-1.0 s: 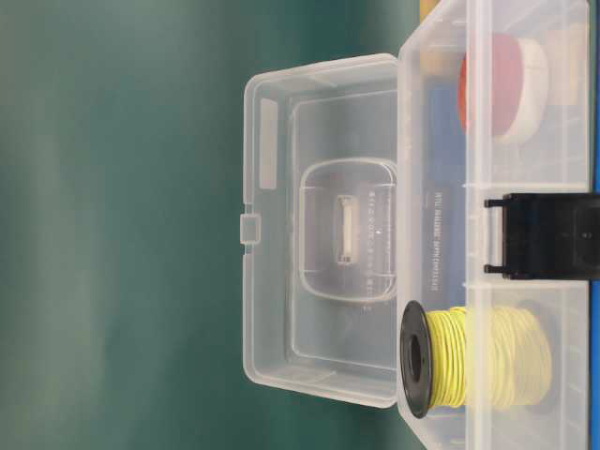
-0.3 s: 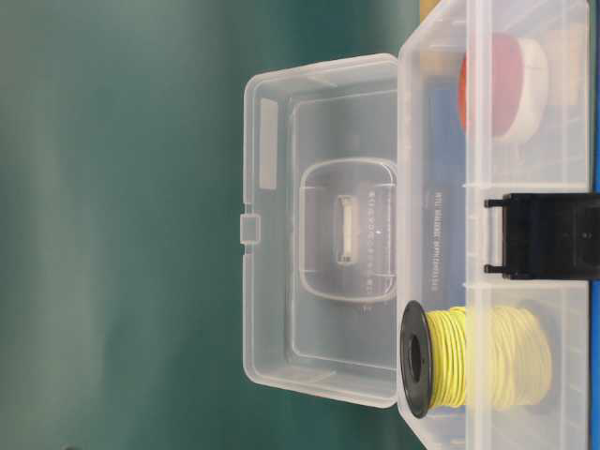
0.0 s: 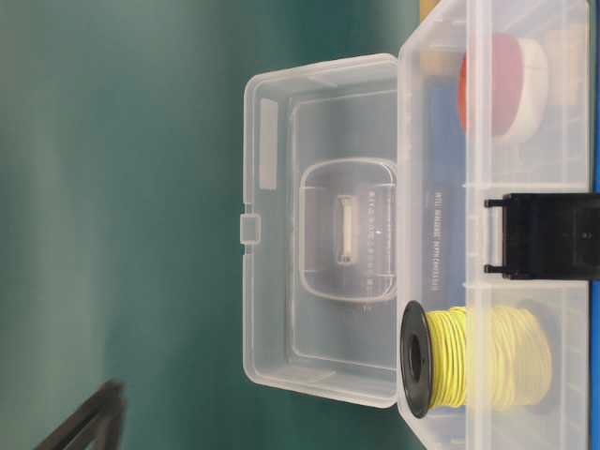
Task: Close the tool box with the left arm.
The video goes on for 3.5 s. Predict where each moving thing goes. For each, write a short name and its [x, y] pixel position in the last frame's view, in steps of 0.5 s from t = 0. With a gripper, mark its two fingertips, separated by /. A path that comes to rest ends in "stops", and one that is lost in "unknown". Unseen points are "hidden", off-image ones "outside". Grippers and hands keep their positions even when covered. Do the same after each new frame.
clear plastic tool box lid: [322, 231] [322, 231] [322, 231] [309, 231] [348, 229] [387, 227] [396, 227] [396, 227]
black robot gripper: [120, 382]/[124, 388] [210, 300]/[214, 305] [269, 287]/[274, 292] [236, 287]/[242, 293] [245, 344]/[252, 354] [254, 401]/[261, 414] outside outside

